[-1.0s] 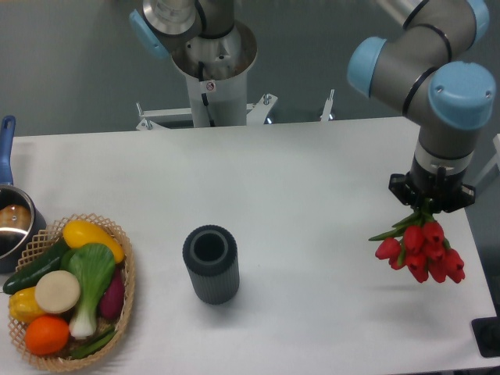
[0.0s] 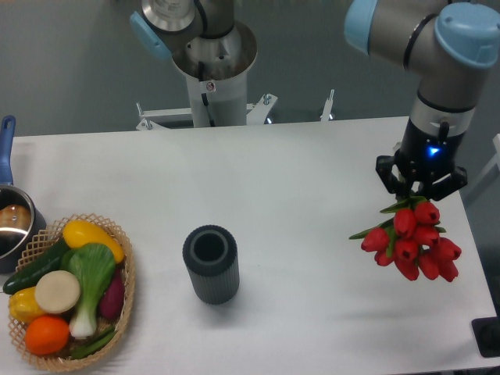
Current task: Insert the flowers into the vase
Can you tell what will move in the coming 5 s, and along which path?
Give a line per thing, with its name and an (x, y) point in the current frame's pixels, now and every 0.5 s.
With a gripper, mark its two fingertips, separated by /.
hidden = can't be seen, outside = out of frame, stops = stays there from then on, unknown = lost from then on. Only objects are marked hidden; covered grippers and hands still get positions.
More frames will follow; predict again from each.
red tulip bouquet: (411, 238) (384, 255) (332, 245) (288, 214) (242, 198) (210, 202) (202, 228) (196, 243) stops
gripper: (407, 210)/(407, 210) (376, 236)/(376, 236) (332, 237)/(332, 237) (284, 220)/(284, 220) (247, 197)/(247, 197) (215, 210)/(215, 210) (207, 227)/(207, 227) (201, 242)/(201, 242) (200, 242)/(200, 242) (199, 244)/(197, 242) (213, 253)/(192, 231)

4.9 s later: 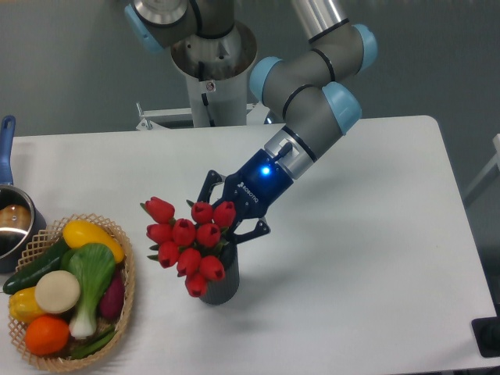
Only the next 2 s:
red tulip bouquet: (190, 245) (202, 245) (207, 246) stops
gripper: (207, 252)/(190, 234) (241, 249)/(203, 212) (276, 227)/(234, 196) (341, 206)/(294, 188) (407, 173)/(361, 166)

